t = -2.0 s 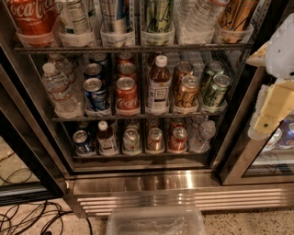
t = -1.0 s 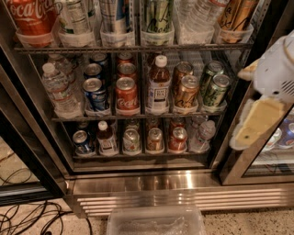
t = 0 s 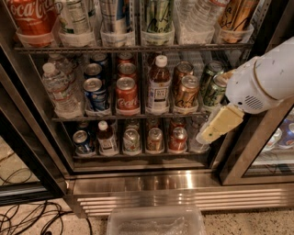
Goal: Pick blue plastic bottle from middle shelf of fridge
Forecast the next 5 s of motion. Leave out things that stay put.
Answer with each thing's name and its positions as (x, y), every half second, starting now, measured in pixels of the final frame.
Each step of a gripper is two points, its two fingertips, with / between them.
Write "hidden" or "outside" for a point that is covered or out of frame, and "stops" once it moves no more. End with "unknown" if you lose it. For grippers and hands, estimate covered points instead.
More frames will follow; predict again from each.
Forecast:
robot gripper with yellow fingers: (199, 141)/(221, 77) (181, 143)/(205, 84) (160, 138)/(191, 88) (146, 130)/(187, 87) (136, 123)/(188, 82) (128, 120)/(185, 81) (128, 122)/(185, 84) (127, 123)/(184, 88) (130, 121)/(182, 92) (130, 116)/(173, 94) (130, 111)/(169, 93)

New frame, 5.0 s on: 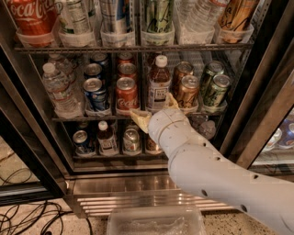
tea bottle with pale blue label and white cap: (159, 86) (159, 86) (159, 86) (159, 86) (159, 86) (159, 86) (159, 85) (159, 85) (159, 83) (159, 81) (160, 78)
robot gripper with yellow fingers: (130, 111)/(169, 93) (135, 107)/(173, 92) (137, 105)/(176, 91) (138, 104)/(174, 91) (140, 102)/(172, 92) (143, 98)/(173, 88) (145, 96)/(171, 88) (145, 96)/(170, 88) (145, 94)/(170, 86) (145, 91)/(171, 84) (144, 88)/(172, 81)

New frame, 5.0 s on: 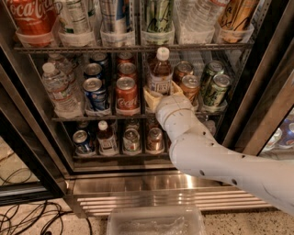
tea bottle with pale blue label and white cap: (160, 78) (157, 76) (167, 76) (167, 76) (164, 78) (162, 84) (162, 95) (161, 110) (160, 112) (160, 116) (157, 118)
second tea bottle with pale blue label and white cap: (155, 69) (155, 70) (157, 73) (157, 76) (158, 77) (158, 79) (158, 82) (158, 85) stops
robot gripper with yellow fingers: (144, 88)/(172, 81) (141, 85)/(169, 79) (151, 84)/(179, 78) (150, 85)/(178, 79) (149, 87)/(176, 81) (147, 93)/(174, 86) (146, 102)/(175, 94) (145, 118)/(175, 110) (144, 119)/(175, 112) (144, 122)/(174, 115) (142, 126)/(170, 118)

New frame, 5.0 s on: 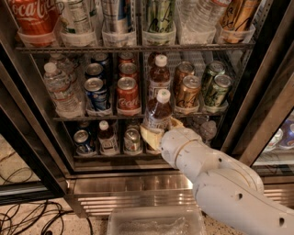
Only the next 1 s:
tea bottle with pale blue label and white cap: (157, 118) (151, 133) (152, 139)
robot gripper with yellow fingers: (142, 126)/(170, 118) (136, 142)/(165, 134) (136, 148)/(165, 141)

